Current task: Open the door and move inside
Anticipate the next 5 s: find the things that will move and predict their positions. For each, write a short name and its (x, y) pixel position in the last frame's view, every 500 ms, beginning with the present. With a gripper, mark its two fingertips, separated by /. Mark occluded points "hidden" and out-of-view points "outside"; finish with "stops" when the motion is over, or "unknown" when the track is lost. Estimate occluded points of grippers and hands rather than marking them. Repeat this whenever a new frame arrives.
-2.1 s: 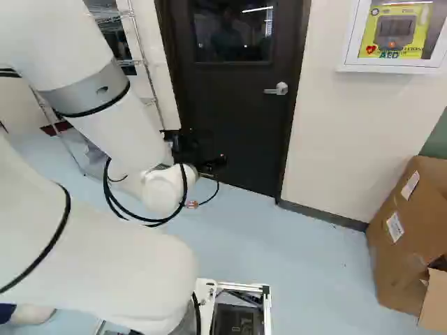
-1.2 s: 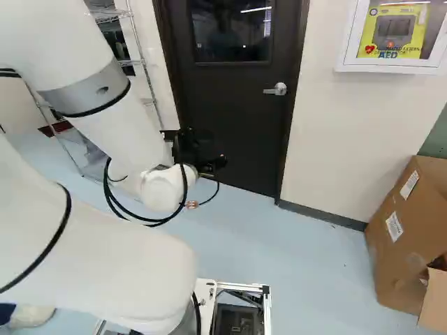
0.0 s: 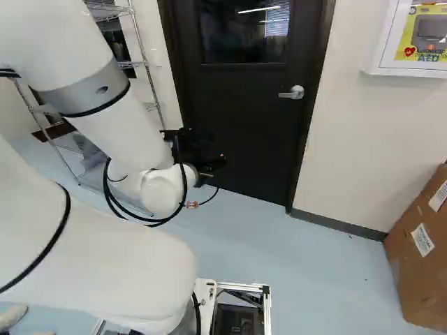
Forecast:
dark door with window: (243, 94) (247, 96) (234, 98) (216, 100) (191, 103) (168, 106) (162, 106) stops
black robot gripper: (196, 154)/(223, 158) (196, 154)/(223, 158) (196, 154)/(223, 158) (196, 154)/(223, 158) (196, 154)/(223, 158) (196, 154)/(223, 158) (197, 151)/(224, 154) (198, 147)/(225, 150) (199, 140)/(225, 143) (199, 130)/(226, 132) (200, 120)/(226, 122)

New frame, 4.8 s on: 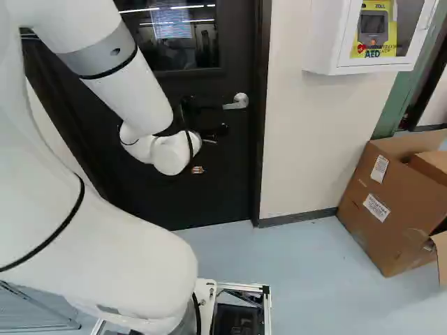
black robot gripper: (200, 124)/(226, 126) (200, 114)/(226, 116) (201, 104)/(226, 105) (202, 97)/(226, 97) (203, 89)/(226, 89) (205, 95)/(227, 95) (207, 102)/(228, 102) (208, 109)/(228, 109) (209, 117)/(229, 117) stops

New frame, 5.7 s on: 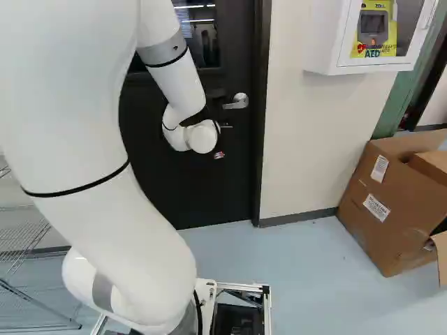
black robot gripper: (210, 114)/(233, 114) (210, 108)/(232, 108) (209, 102)/(232, 102) (208, 96)/(232, 96) (209, 94)/(231, 94) (209, 96)/(231, 96) (211, 101)/(232, 101) (212, 107)/(232, 107) (213, 112)/(232, 112) (213, 116)/(230, 116) (211, 118)/(227, 118)

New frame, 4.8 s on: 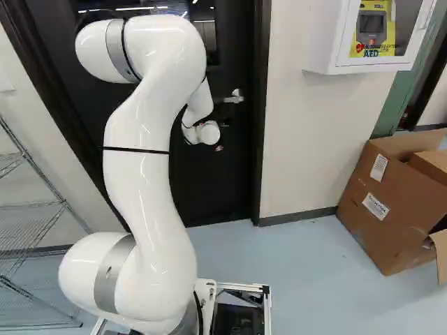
dark door with window: (158, 104) (155, 102) (152, 100) (151, 100) stops
black robot gripper: (212, 118)/(229, 118) (209, 117)/(225, 117) (205, 117)/(220, 117) (204, 117)/(218, 116) (205, 117)/(219, 116) (211, 117)/(226, 117) (213, 119)/(229, 119) (212, 121)/(229, 121) (211, 124)/(230, 124) (213, 127)/(233, 128) (219, 132)/(240, 133)

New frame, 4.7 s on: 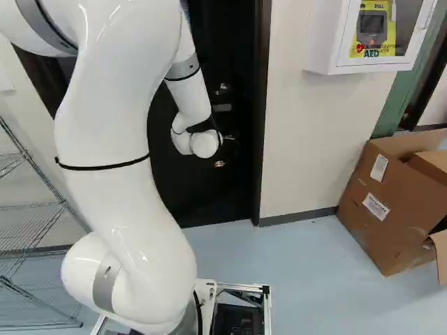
dark door with window: (149, 98) (149, 98) (149, 98) (149, 98) (149, 98) (158, 99) (159, 100) (153, 102) (156, 105) (158, 109) (156, 114)
black robot gripper: (215, 129)/(235, 131) (222, 133)/(243, 135) (225, 137)/(247, 139) (227, 141)/(251, 144) (230, 145)/(255, 148) stops

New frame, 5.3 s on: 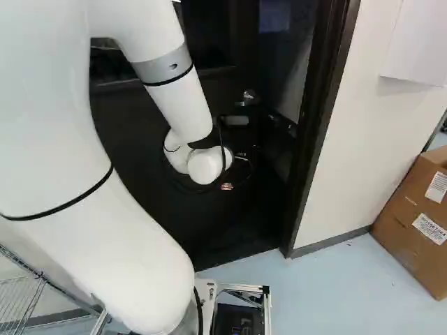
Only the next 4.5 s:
dark door with window: (155, 117) (155, 118) (155, 118) (155, 118) (155, 118) (155, 118) (154, 118) (151, 117) (148, 115) (144, 113)
black robot gripper: (229, 145)/(254, 148) (229, 145)/(254, 148) (227, 142)/(252, 144) (222, 140)/(247, 141) (217, 138)/(241, 138) (211, 136)/(235, 136) (206, 135)/(229, 133) (200, 134)/(222, 132) (195, 134)/(216, 130) (190, 133)/(210, 128)

